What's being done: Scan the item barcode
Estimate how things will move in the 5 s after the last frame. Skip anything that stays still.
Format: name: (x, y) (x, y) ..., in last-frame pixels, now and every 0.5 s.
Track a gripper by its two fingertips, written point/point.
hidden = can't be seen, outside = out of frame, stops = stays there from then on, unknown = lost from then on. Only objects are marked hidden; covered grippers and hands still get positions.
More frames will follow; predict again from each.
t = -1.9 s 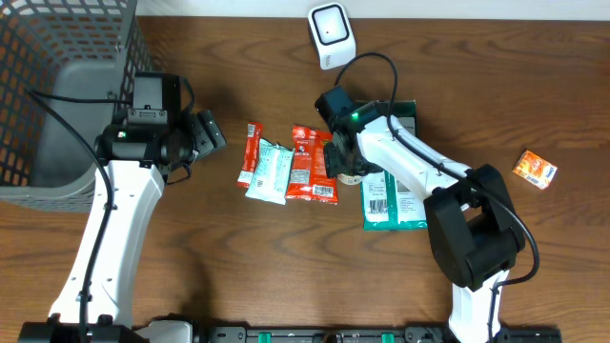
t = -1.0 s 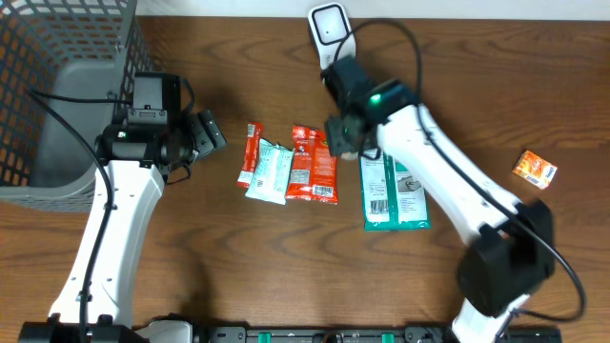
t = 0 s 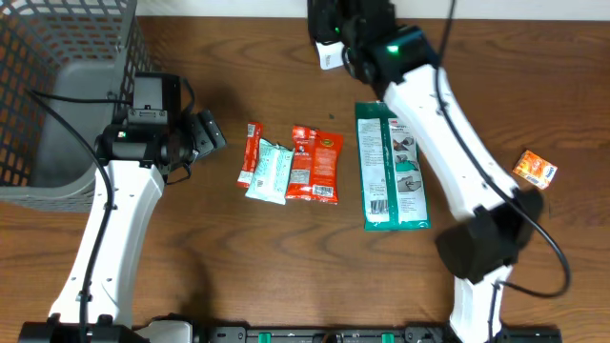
white jar with green lid: hidden hidden hidden hidden hidden hidden (431, 120) (445, 131) (473, 147) (506, 152) (538, 159)
small orange box: (535, 169) (535, 169) (535, 169) (535, 169) (535, 169) (535, 169) hidden hidden (536, 169) (538, 172) (561, 182)
robot's right gripper: outside outside outside (318, 4)/outside (318, 3)/outside (353, 25)/(383, 18) (403, 105)/(433, 99) (433, 130)/(461, 129) (457, 145)/(484, 148) (491, 148)/(518, 155) (523, 155)/(549, 167)

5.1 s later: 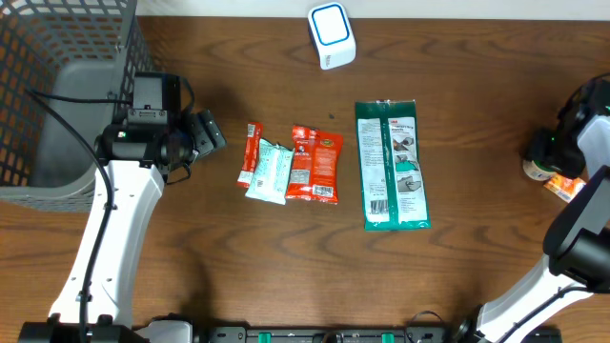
robot's left gripper: (171, 152)/(213, 133) (171, 152)/(213, 133) (171, 152)/(213, 133) (171, 152)/(213, 133) (171, 152)/(213, 133) (171, 152)/(213, 133) (171, 152)/(213, 133) (171, 152)/(213, 133) (171, 152)/(213, 133) (171, 152)/(213, 133) (203, 149)/(229, 137)
robot's right gripper: (528, 157)/(554, 169) (516, 149)/(556, 169) (549, 100)/(594, 122) (469, 118)/(507, 135) (412, 159)/(444, 163) (409, 160)/(437, 162) (407, 160)/(435, 162) (407, 160)/(435, 161) (407, 160)/(436, 161) (410, 161)/(440, 162) (411, 162)/(440, 163)

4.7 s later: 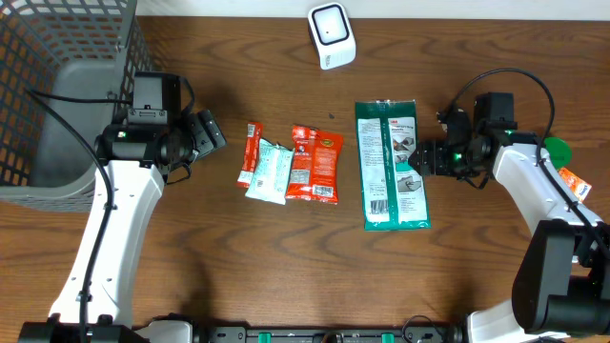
robot's left gripper: (171, 151)/(213, 132) (247, 152)/(248, 151) (336, 155)/(338, 155) (360, 168)/(361, 168) (361, 178)/(362, 178) (369, 177)/(370, 177) (370, 182)/(372, 182) stops
robot's right gripper: (411, 161)/(440, 163) (411, 162)/(440, 163) (410, 172)/(437, 174) (408, 175)/(433, 176) (411, 174)/(436, 177) (411, 174)/(435, 176) (408, 177)/(431, 180) (395, 174)/(414, 178) (393, 178)/(405, 180) (393, 181)/(401, 182) (394, 181)/(398, 181)

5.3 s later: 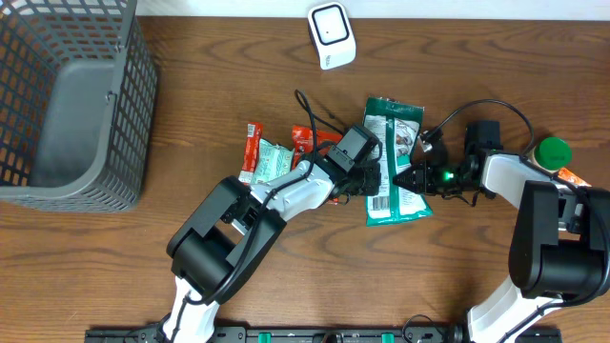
green and white 3M packet: (396, 162) (397, 159) (398, 156) (382, 142) (353, 110) (322, 77) (294, 52) (275, 41) (278, 28) (289, 18) (291, 12)
robot's left gripper: (368, 180)/(377, 181) (345, 166)/(361, 169) (319, 179)/(333, 182) (233, 150)/(257, 146) (191, 151)/(227, 140) (165, 156)/(208, 143) stops
robot's right gripper: (395, 181)/(395, 181) (395, 181)/(395, 181) (396, 179)/(396, 179) (395, 171)/(395, 171) (377, 137)/(377, 137) (338, 103)/(338, 103) (321, 58)/(321, 58) (301, 31)/(301, 31) (307, 21)/(307, 21) (315, 17)/(315, 17) (317, 10)/(317, 10)

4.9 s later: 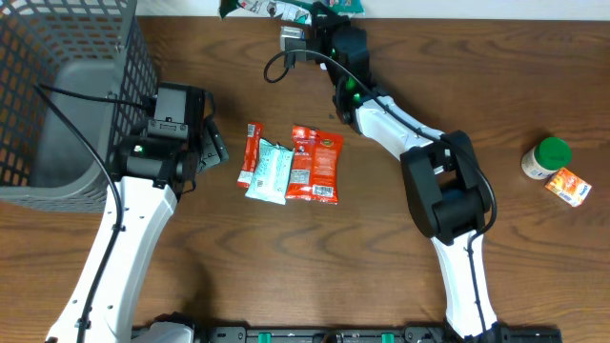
green and white 3M packet: (292, 7) (290, 27) (287, 22) (283, 11) (303, 30) (368, 99) (424, 137) (441, 154) (441, 154) (442, 154) (461, 153)
robot's right gripper: (318, 8)/(318, 8) (313, 31)/(313, 31) (311, 32)/(311, 32) (309, 13)/(309, 13) (345, 68)/(345, 68) (384, 131)/(384, 131) (441, 159)/(441, 159) (440, 169)/(480, 167) (396, 148)/(431, 143) (382, 153)/(390, 153) (417, 160)/(417, 160)

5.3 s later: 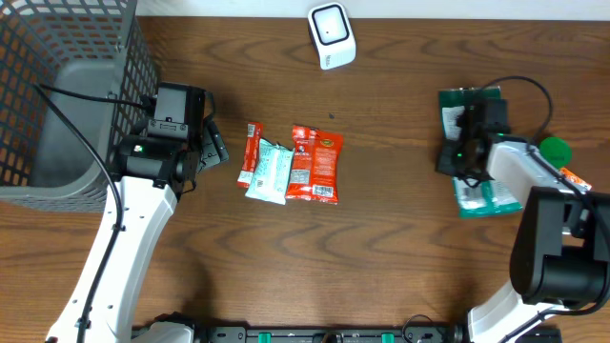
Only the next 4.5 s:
green and white 3M packet: (479, 152) (498, 155) stops
robot's left gripper: (164, 156)/(208, 143) (164, 156)/(208, 143) (164, 156)/(208, 143) (164, 156)/(208, 143) (164, 156)/(208, 143) (174, 156)/(217, 142) (193, 156)/(234, 138) (269, 158)/(273, 157) (294, 166)/(297, 166) (292, 171)/(295, 171)
robot's right gripper: (449, 166)/(449, 166) (465, 170)/(467, 171) (438, 156)/(454, 162) (350, 152)/(376, 151) (318, 161)/(351, 158) (317, 160)/(355, 157) (325, 154)/(359, 155) (331, 153)/(362, 155) (332, 153)/(361, 156) (331, 157)/(359, 160)

